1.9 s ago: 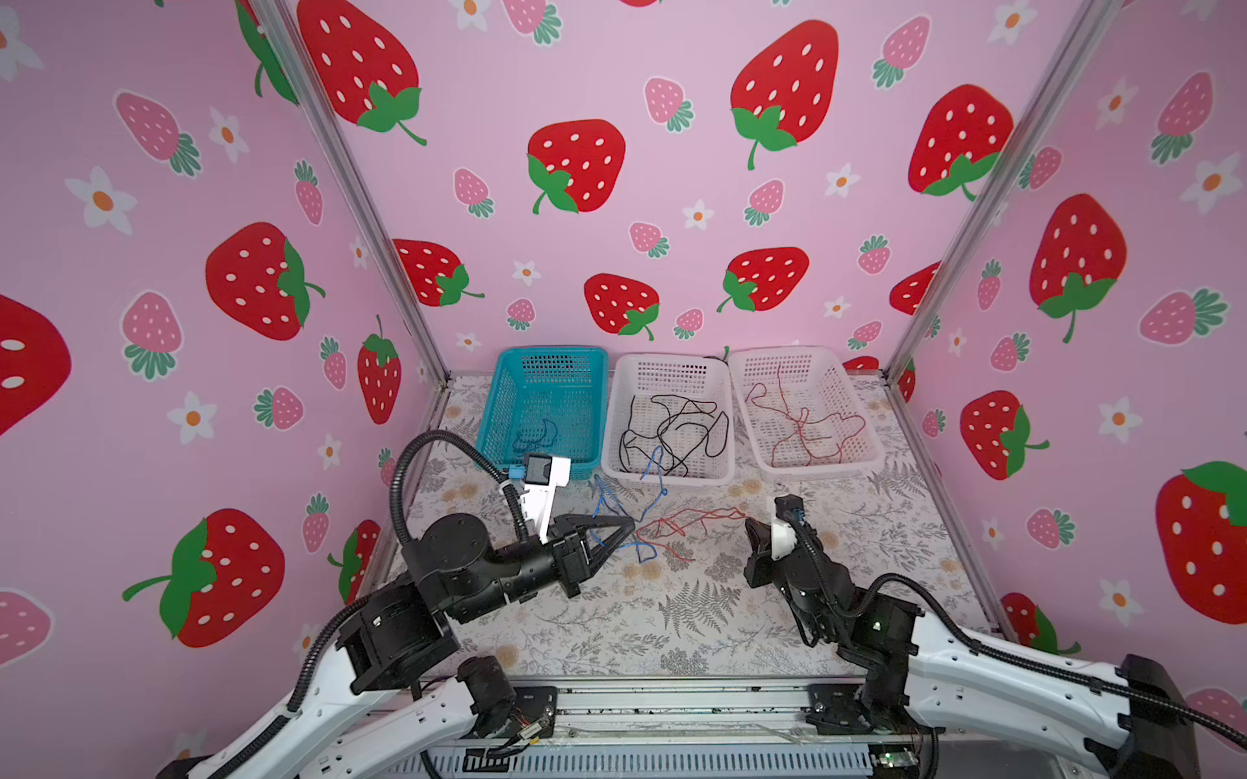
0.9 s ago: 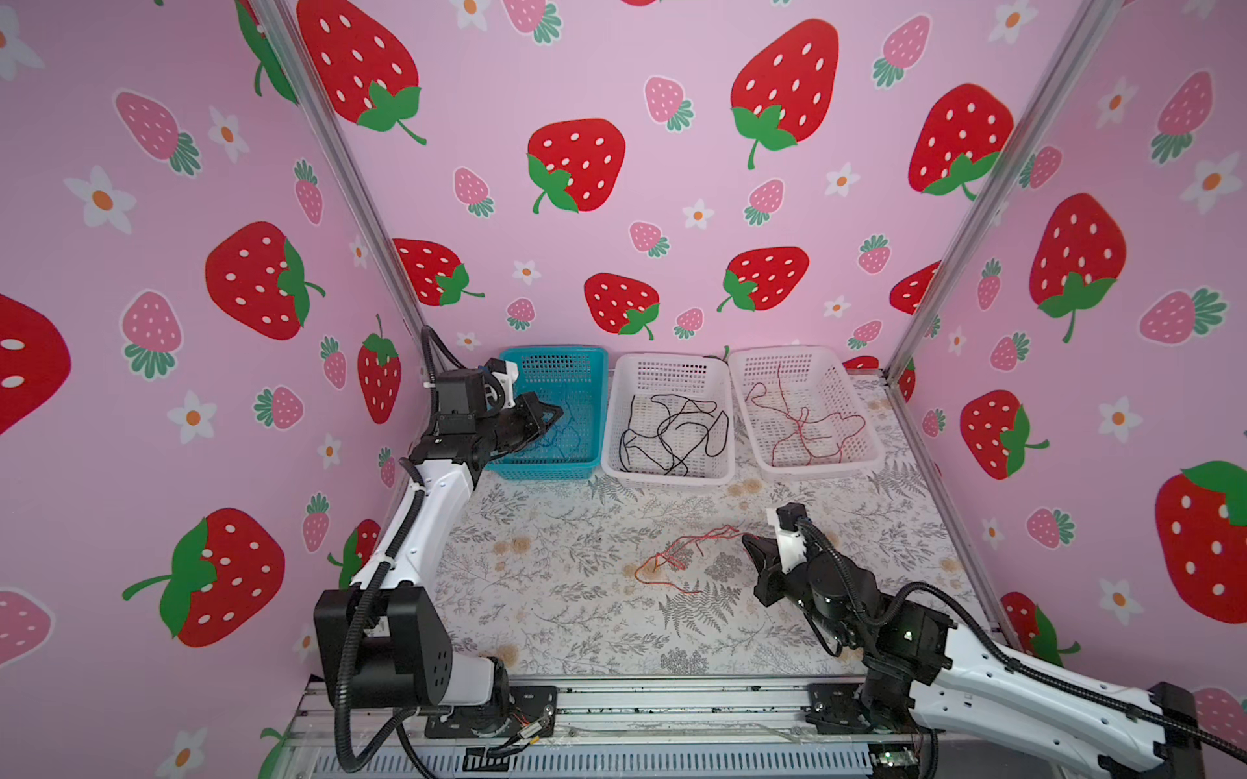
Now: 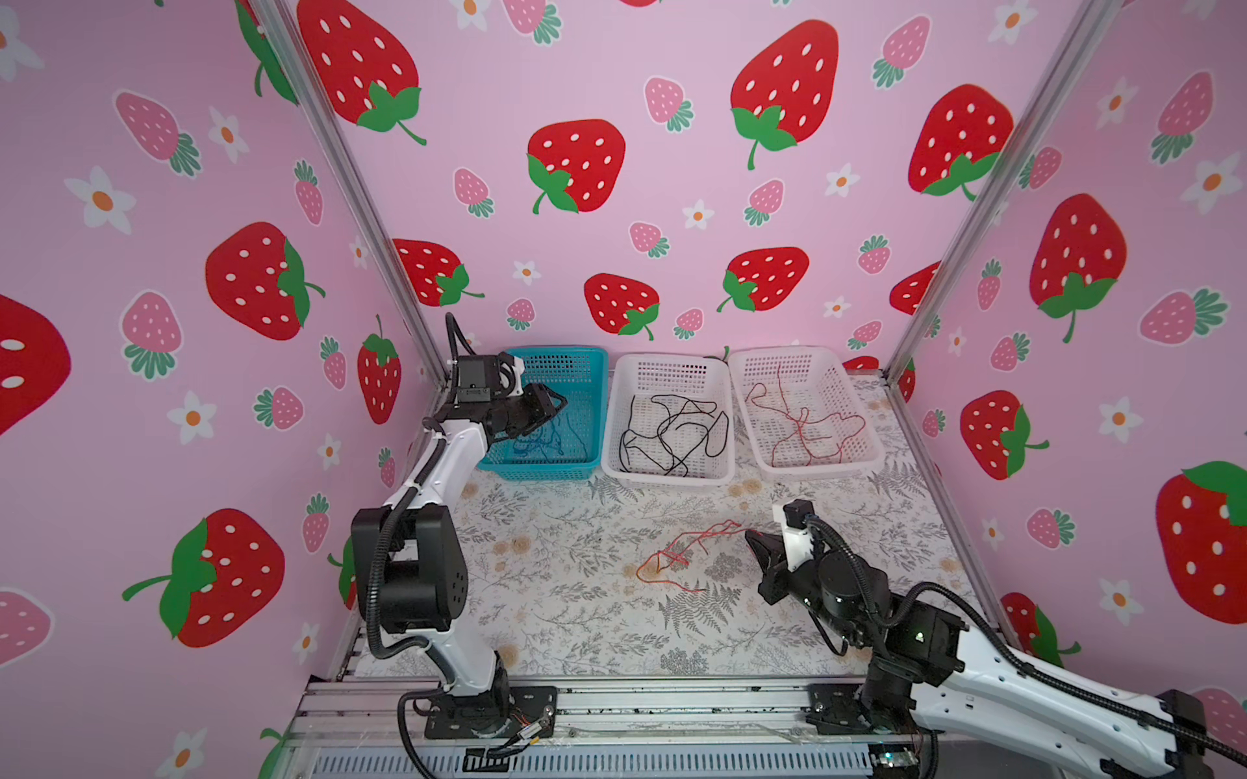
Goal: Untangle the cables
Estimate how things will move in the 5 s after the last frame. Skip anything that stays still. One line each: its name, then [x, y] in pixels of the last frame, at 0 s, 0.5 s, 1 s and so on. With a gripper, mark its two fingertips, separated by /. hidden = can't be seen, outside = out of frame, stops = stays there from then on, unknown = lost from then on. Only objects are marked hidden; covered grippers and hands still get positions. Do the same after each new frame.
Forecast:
red cable: [699, 538] [703, 526] [703, 513] [699, 509] [700, 515] [698, 520] [694, 523] [695, 532] [696, 541] [694, 538] [710, 530]
red cable: [672, 559] [675, 546] [675, 529] [671, 526] [674, 531] [673, 538] [667, 544] [661, 553] [655, 561] [662, 547] [666, 545]
robot's left gripper: [551, 411]/[566, 401] [559, 428]/[580, 412] [616, 532]/[632, 523] [646, 564]/[660, 560] [643, 546]/[658, 542] [650, 545]/[659, 542] [639, 553]/[639, 553] [622, 566]/[622, 566] [624, 560]/[624, 560] [637, 551]/[637, 551] [639, 551]/[639, 551]
robot's right gripper: [748, 534]/[748, 534] [753, 523]/[753, 523] [753, 509]/[753, 509] [747, 506]/[747, 506] [742, 513]/[743, 513] [740, 514]/[740, 514] [745, 516]/[746, 516] [733, 529]/[733, 528] [742, 514]/[759, 505] [670, 582]/[679, 565] [660, 557]/[673, 545]

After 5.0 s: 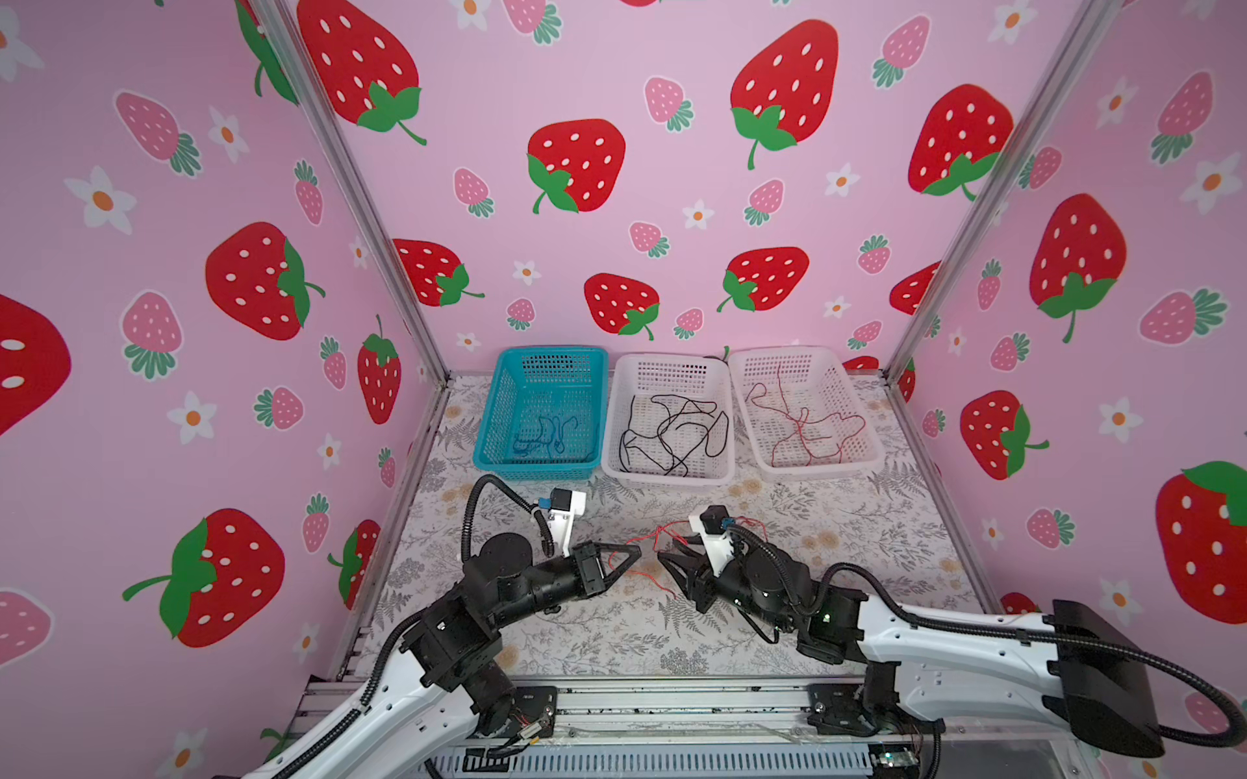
red cable: [711, 530] [721, 530] [705, 535] [722, 562] [786, 545] [808, 495] [798, 451] [790, 439] stops
red cable: [666, 545] [672, 545] [664, 541] [630, 532] [609, 506] [607, 507] [606, 528] [612, 531] [647, 494] [730, 398] [778, 387]
robot's left gripper: [639, 551]/[639, 551] [640, 551]/[641, 550] [634, 549]/[634, 549] [581, 505]/[581, 505] [553, 489]/[553, 489] [552, 495]/[552, 495] [555, 521]/[556, 521] [558, 516]/[559, 516] [600, 470]/[600, 470] [690, 358]/[690, 358] [740, 345]/[740, 345]
robot's right gripper: [659, 556]/[673, 544] [645, 553]/[662, 537] [653, 550]/[653, 549] [721, 591]/[721, 591] [795, 552]/[795, 552] [800, 524]/[800, 524] [800, 421]/[800, 421] [794, 400]/[799, 403] [807, 373]/[830, 386] [847, 437]/[879, 455] [871, 469]/[901, 485]

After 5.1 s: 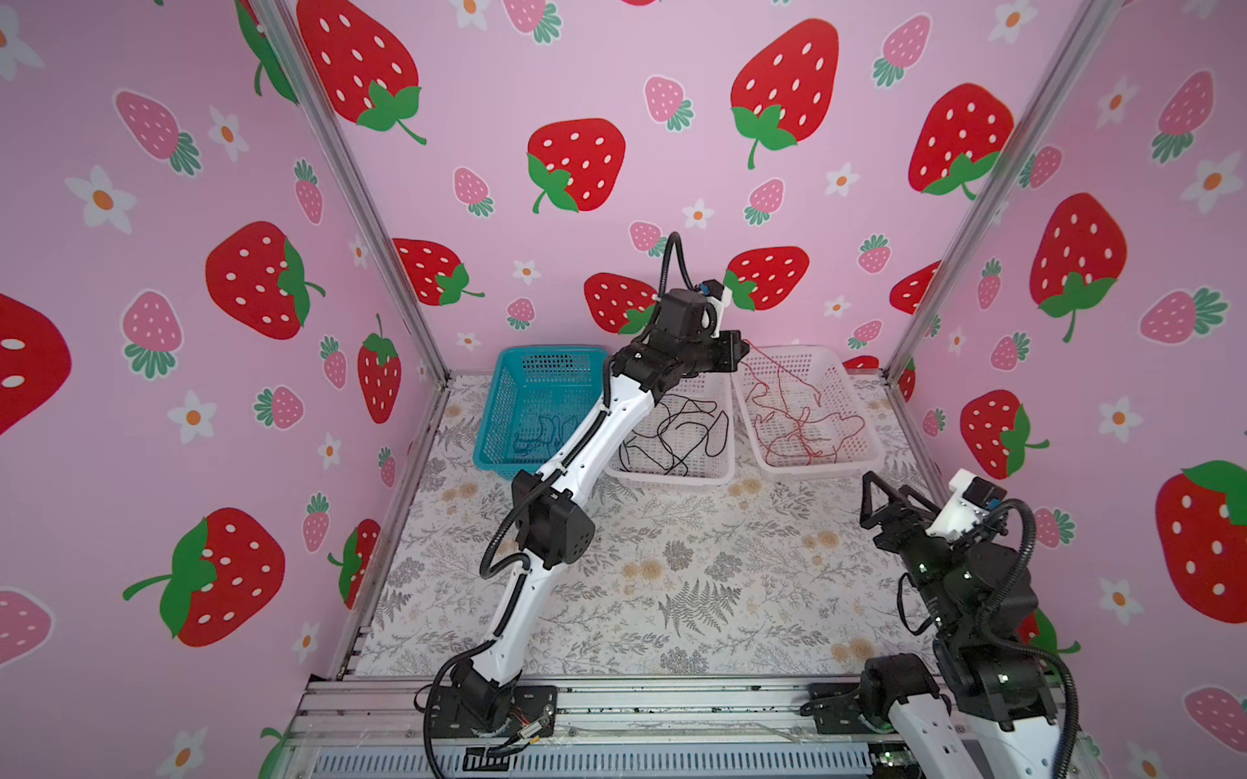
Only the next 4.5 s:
red cable: [783, 388] [789, 409] [793, 419] stops
robot's left gripper: [750, 347]/[750, 347] [770, 379]/[770, 379] [767, 390]/[776, 390] [761, 374]/[793, 380] [728, 406]/[772, 415] [590, 447]/[642, 458] [479, 514]/[530, 501] [464, 517]/[510, 500] [472, 496]/[516, 482] [496, 485]/[540, 480]
robot's right gripper: [867, 473]/[897, 489] [862, 482]/[892, 494] [859, 483]/[888, 494] [860, 483]/[889, 494] [845, 479]/[877, 491] [843, 485]/[887, 502] [854, 470]/[904, 493] [842, 472]/[893, 485] [833, 472]/[882, 482] [830, 471]/[879, 480]

